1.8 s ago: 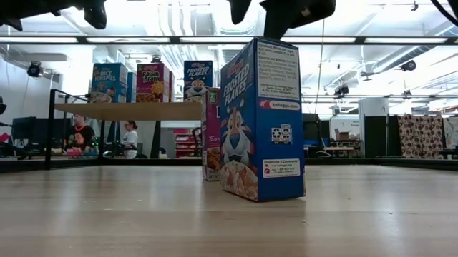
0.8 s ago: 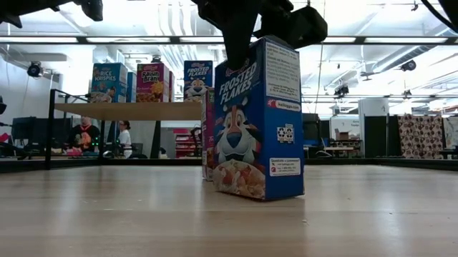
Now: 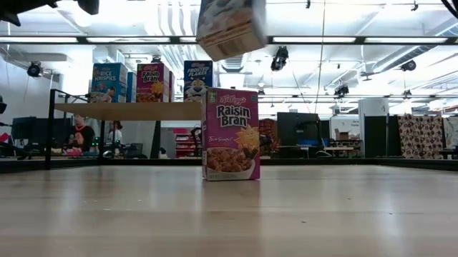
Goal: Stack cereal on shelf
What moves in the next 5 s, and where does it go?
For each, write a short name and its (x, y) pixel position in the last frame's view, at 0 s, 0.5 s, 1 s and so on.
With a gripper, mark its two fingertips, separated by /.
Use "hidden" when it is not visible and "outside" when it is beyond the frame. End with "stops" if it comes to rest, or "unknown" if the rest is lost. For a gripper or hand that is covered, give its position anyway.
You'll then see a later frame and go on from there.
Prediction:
blue Frosted Flakes box: (233, 9) (216, 40) (211, 56) (207, 73) (207, 75) (208, 76) (206, 76) (203, 76) (200, 76) (196, 76) (195, 76)
robot's left gripper: outside outside outside outside outside outside (146, 3)/(146, 3) stops
robot's right gripper: outside (215, 15)/(221, 25) (208, 49)/(211, 53) (203, 55)/(206, 57) (200, 52)/(204, 55) (203, 50)/(207, 52) (219, 33)/(221, 36) (225, 64)/(225, 64) (216, 63)/(216, 63) (212, 68)/(212, 68) (218, 61)/(218, 61)

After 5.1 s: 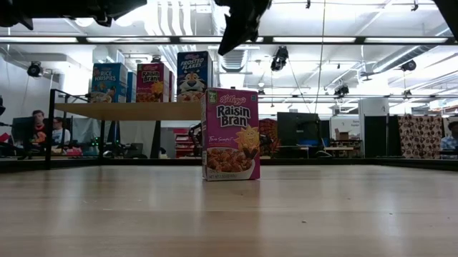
robot's left gripper: (146, 2)/(146, 2) (154, 33)/(154, 33) (167, 60)/(167, 60) (172, 61)/(172, 61) (176, 65)/(176, 65) (176, 65)/(176, 65) (177, 64)/(177, 64) stops
robot's right gripper: (219, 55)/(219, 55) (230, 42)/(230, 43) (234, 48)/(234, 48) (234, 48)/(234, 48) (234, 48)/(234, 48) (234, 48)/(234, 48) (234, 48)/(234, 48) (234, 48)/(234, 48) (228, 47)/(228, 47) (225, 45)/(225, 45) (225, 48)/(225, 48)

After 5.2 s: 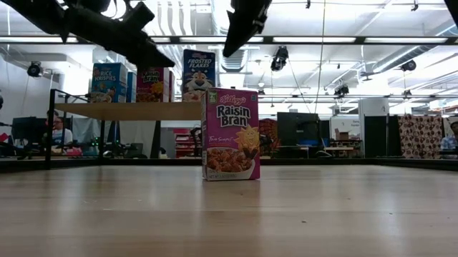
robot's left gripper: (173, 63)/(173, 63) (175, 65)/(175, 65) (181, 68)/(181, 68) (179, 69)/(179, 69) (169, 64)/(169, 64) (167, 35)/(167, 35) (176, 30)/(175, 28) (188, 62)/(188, 52) (214, 76)/(218, 65) (226, 94)/(231, 87) (229, 102)/(232, 98)
robot's right gripper: (226, 57)/(226, 57) (220, 73)/(220, 73) (217, 72)/(217, 72) (213, 69)/(213, 69) (221, 64)/(221, 64) (241, 55)/(241, 55) (254, 44)/(254, 44) outside (277, 0)/(277, 0) stops

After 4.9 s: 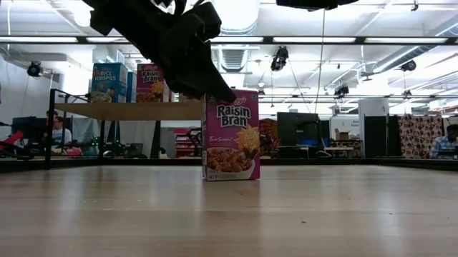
purple Raisin Bran box: (231, 134) (216, 115) (191, 96) (158, 76) (138, 64) (138, 67) (140, 75) (142, 75) stops
robot's left gripper: (229, 103)/(232, 98) (227, 99)/(228, 97) (165, 54)/(156, 52) (139, 35)/(134, 36) (142, 39)/(137, 40) (140, 48)/(136, 47) (145, 59)/(141, 59) (146, 60)/(141, 60) (145, 54)/(140, 53) (149, 68)/(144, 68) (148, 67)/(144, 67)

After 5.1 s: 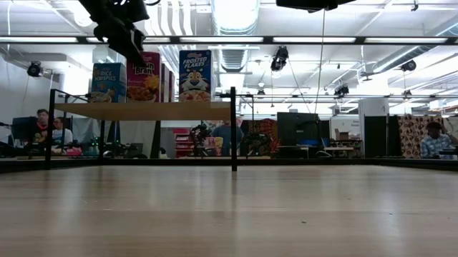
robot's left gripper: (149, 67)/(144, 67) (148, 61)/(142, 61) (144, 36)/(139, 30) (127, 46)/(127, 46) (124, 56)/(124, 56) (122, 57)/(122, 57) (125, 62)/(125, 62) (127, 61)/(127, 61) (125, 59)/(125, 59) (128, 30)/(128, 30) outside
robot's right gripper: (276, 2)/(276, 2) (276, 2)/(276, 2) (276, 2)/(276, 2) (276, 2)/(276, 2) (276, 2)/(276, 2) (276, 2)/(276, 2) (276, 2)/(276, 2) (276, 2)/(276, 2) (276, 2)/(276, 2) (276, 2)/(276, 2) outside

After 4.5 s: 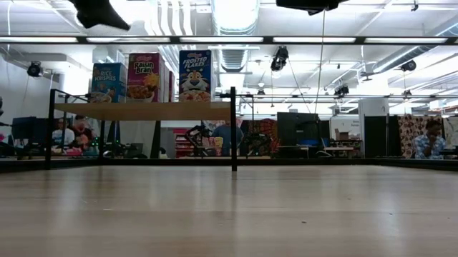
light blue Rice Krispies box: hidden hidden hidden hidden hidden hidden hidden hidden hidden (343, 69) (270, 60)
robot's left gripper: (128, 30)/(128, 30) outside outside outside outside outside outside outside outside outside outside
robot's right gripper: (276, 2)/(276, 2) outside (357, 26)/(356, 27) outside outside/(451, 49) outside outside outside outside outside/(450, 54) (273, 23)/(267, 29)

